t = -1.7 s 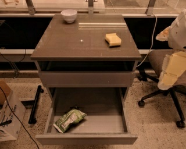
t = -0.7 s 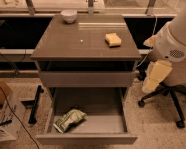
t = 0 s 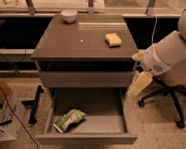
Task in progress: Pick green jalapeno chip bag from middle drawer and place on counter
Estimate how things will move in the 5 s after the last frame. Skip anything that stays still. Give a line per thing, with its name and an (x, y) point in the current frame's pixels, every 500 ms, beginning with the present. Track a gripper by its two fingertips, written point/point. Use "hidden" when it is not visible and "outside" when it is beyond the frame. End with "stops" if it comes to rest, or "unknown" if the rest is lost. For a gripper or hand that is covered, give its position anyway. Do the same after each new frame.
robot gripper with yellow fingers: (132, 57)/(130, 95) (126, 62)/(125, 98) (119, 70)/(117, 103) (109, 80)/(106, 111) (104, 84)/(101, 113) (100, 86)/(96, 113) (94, 87)/(88, 112) (90, 92)/(83, 114) (86, 96)/(80, 116) (83, 100)/(77, 118) (80, 104)/(76, 121)

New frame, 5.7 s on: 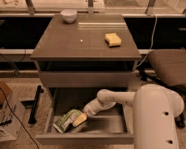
green jalapeno chip bag: (70, 120) (69, 120) (69, 120) (75, 113) (82, 108) (94, 97) (101, 88) (105, 80) (103, 72) (99, 64) (94, 52)
robot gripper with yellow fingers: (77, 109)/(74, 125) (78, 112)/(76, 121) (79, 115)/(78, 118) (84, 108)/(84, 111) (93, 102)/(92, 105) (107, 88)/(107, 93) (115, 78)/(115, 83) (119, 68)/(119, 75) (117, 61)/(117, 67) (111, 53)/(111, 59) (105, 41)/(105, 47)

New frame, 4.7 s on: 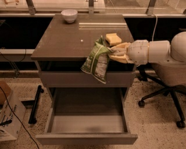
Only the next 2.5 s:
green jalapeno chip bag: (97, 60) (92, 48) (86, 38) (84, 32) (85, 30) (87, 37)
robot gripper with yellow fingers: (109, 50)/(109, 56) (104, 37)/(103, 42) (97, 27)/(96, 33) (93, 21)/(92, 26) (93, 19)/(92, 24) (93, 15)/(90, 31)

